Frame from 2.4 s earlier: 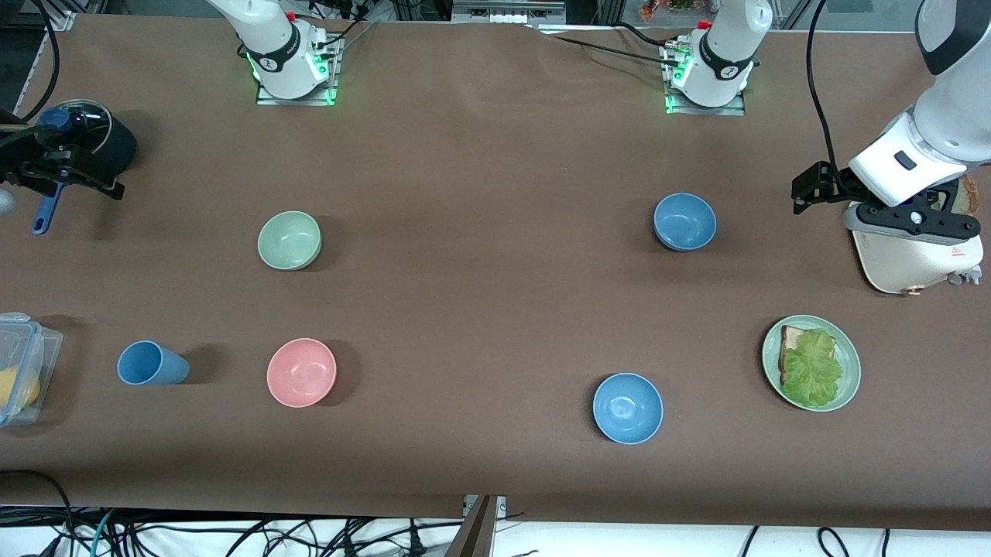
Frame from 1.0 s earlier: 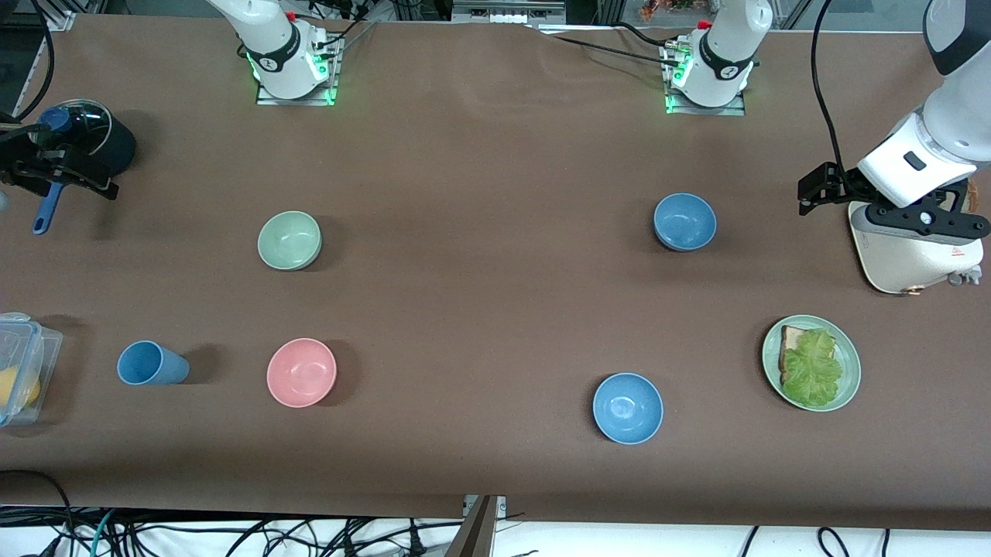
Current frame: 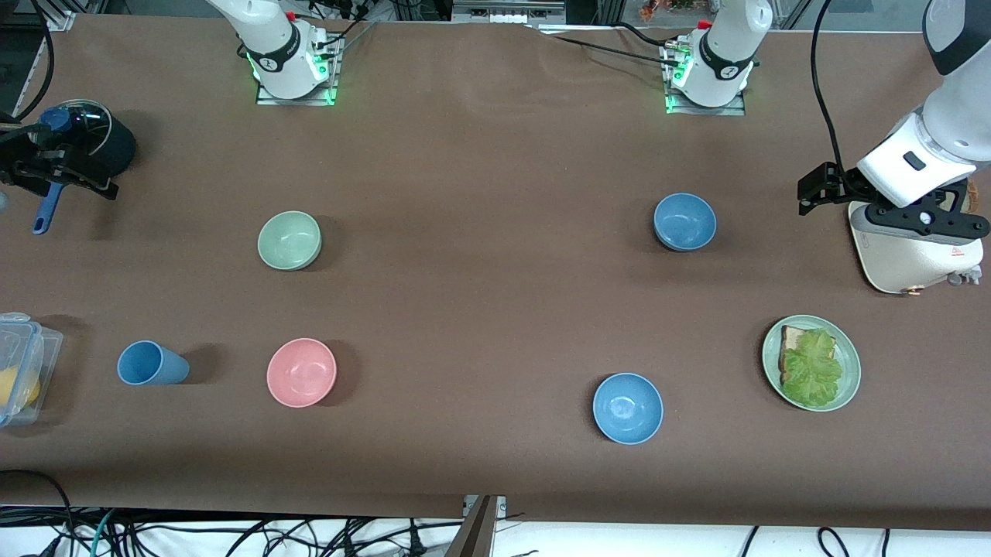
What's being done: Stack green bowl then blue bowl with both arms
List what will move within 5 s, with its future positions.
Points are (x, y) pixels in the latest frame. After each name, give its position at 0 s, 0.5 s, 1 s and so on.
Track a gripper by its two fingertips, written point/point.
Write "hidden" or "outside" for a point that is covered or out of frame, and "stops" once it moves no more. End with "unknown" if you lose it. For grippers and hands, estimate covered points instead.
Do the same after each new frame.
robot's right gripper: (50, 191)/(112, 194) (50, 191)/(112, 194) (52, 192)/(114, 195) (108, 225)/(163, 227) (153, 249)/(202, 250) (195, 247)/(239, 249) (216, 236)/(256, 238) (226, 235)/(265, 237) (232, 241)/(270, 245) (243, 243)/(275, 245) (263, 244)/(267, 244)

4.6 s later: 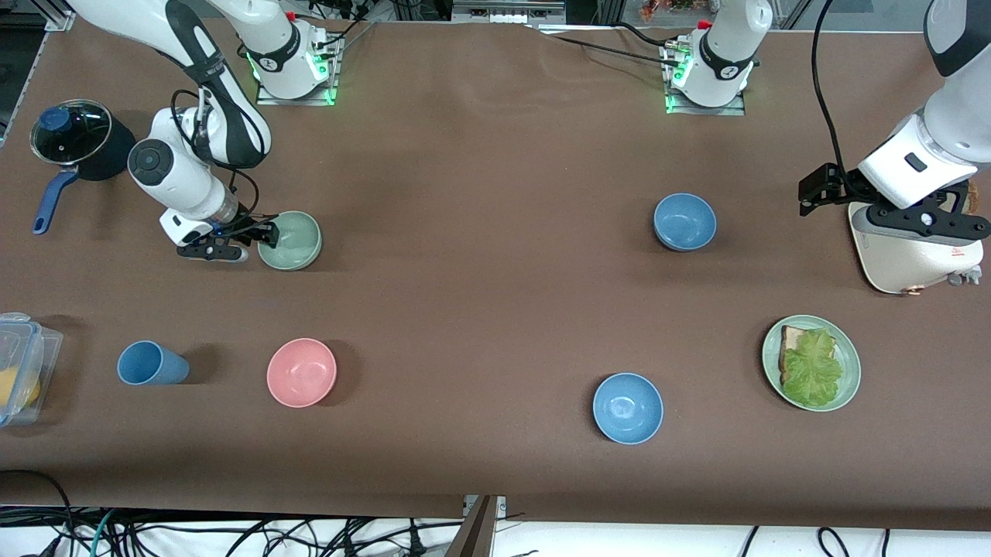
green bowl: (290, 240) (292, 241) (311, 244) (376, 243) (443, 249) (477, 247) (483, 243) stops
robot's left gripper: (804, 210)/(866, 219) (804, 210)/(866, 219) (804, 210)/(866, 219) (804, 210)/(867, 219) (804, 210)/(867, 219) (804, 210)/(867, 219) (804, 210)/(867, 219) (805, 210)/(868, 219) (796, 211)/(855, 220) (761, 239)/(808, 260) (714, 262)/(747, 289)
robot's right gripper: (249, 243)/(273, 245) (264, 243)/(266, 243) (278, 246)/(280, 246) (346, 244)/(348, 244) (418, 248)/(420, 248) (449, 245)/(451, 245) (454, 242)/(458, 242) (428, 243)/(462, 247) (297, 282)/(349, 279) (174, 281)/(232, 281) (64, 229)/(126, 229)

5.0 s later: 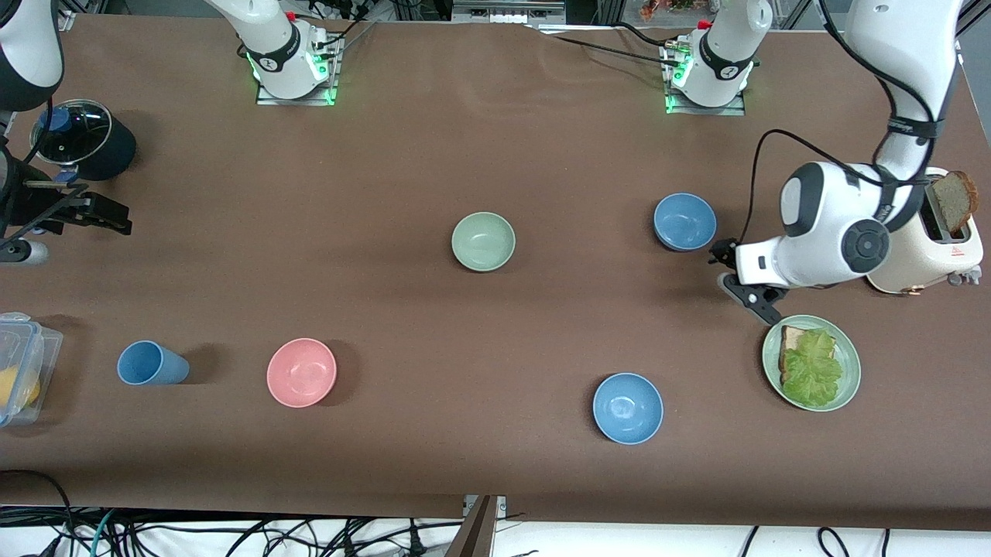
blue bowl: (684, 221) (684, 221) (684, 221) (678, 218) (677, 224) (650, 236) (562, 239) (504, 236) (487, 237) stops
robot's left gripper: (714, 262)/(746, 289) (690, 228)/(717, 259) (680, 228)/(704, 257) (684, 242)/(688, 248) (690, 250)/(692, 251) (680, 263)/(682, 265) (587, 255)/(588, 256) (519, 246)/(520, 247) (509, 246)/(511, 246) (505, 240)/(508, 241) (498, 238)/(522, 245)
robot's right gripper: (64, 229)/(127, 229) (46, 213)/(111, 213) (40, 207)/(106, 208) (45, 208)/(111, 208) stops

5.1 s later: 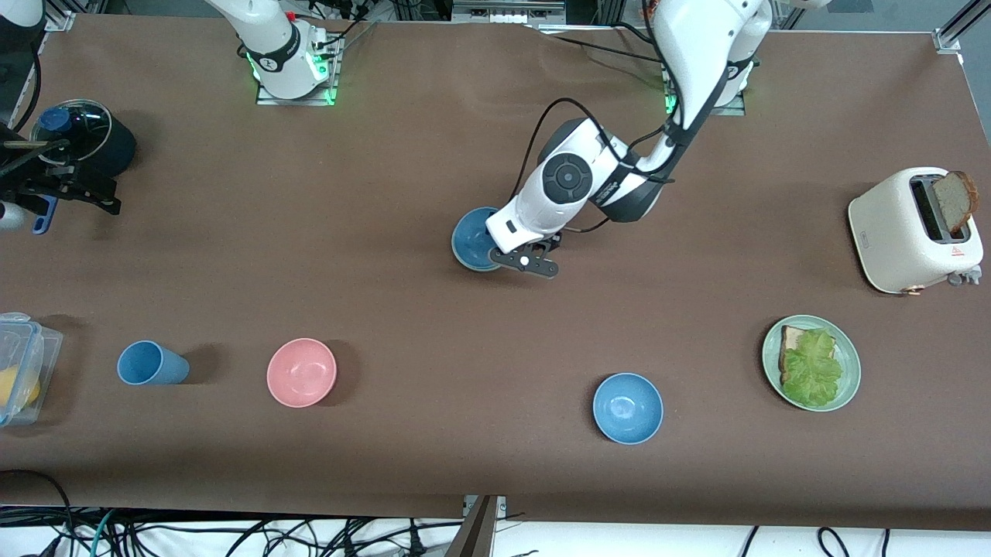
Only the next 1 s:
robot's left gripper: (498, 237)/(527, 245) (552, 218)/(602, 227) (659, 203)/(718, 210)

